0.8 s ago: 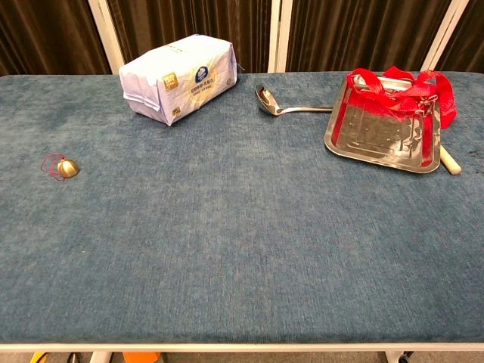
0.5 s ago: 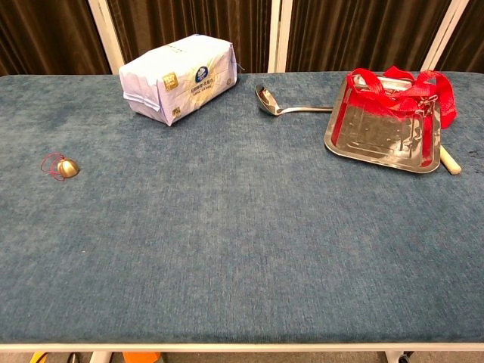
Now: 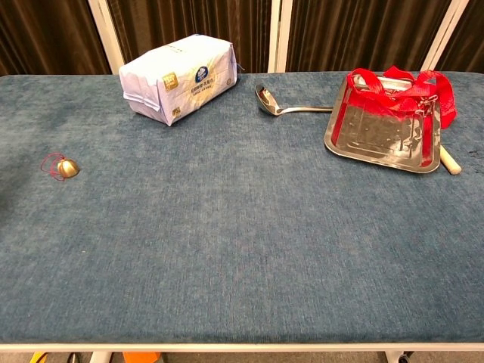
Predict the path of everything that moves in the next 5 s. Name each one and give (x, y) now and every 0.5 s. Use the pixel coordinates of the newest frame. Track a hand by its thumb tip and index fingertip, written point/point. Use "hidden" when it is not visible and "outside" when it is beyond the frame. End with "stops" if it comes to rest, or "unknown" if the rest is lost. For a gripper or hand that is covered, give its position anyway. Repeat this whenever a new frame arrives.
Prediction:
small brass bell with red string: (67, 168) (67, 168) (67, 168) (67, 168) (67, 168) (67, 168) (67, 168) (68, 168) (67, 160) (30, 113) (45, 101)
black and white robot hand: outside (25, 170)/(39, 108) (45, 172)/(59, 134) (54, 166)/(67, 147) (59, 164)/(66, 154) (59, 165)/(64, 156) (60, 165)/(64, 157) (66, 163)/(65, 157) (65, 152)/(62, 147) (25, 107)/(21, 102) (36, 93)/(31, 88)

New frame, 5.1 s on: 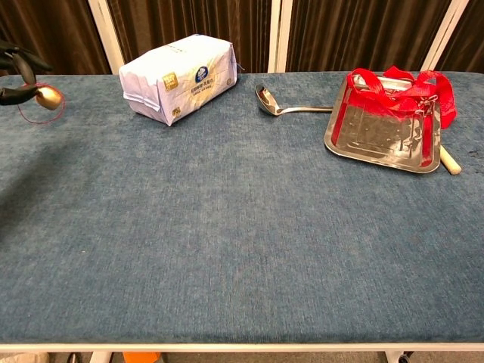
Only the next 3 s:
small brass bell with red string: (48, 98) (30, 111) (62, 150) (78, 167) (85, 176) (84, 180) (84, 179)
black and white robot hand: (39, 89)/(33, 84) (32, 101)/(25, 97) (67, 140)/(61, 136) (81, 158)/(76, 153) (83, 168)/(80, 163) (75, 167)/(77, 147) (51, 155)/(65, 95)

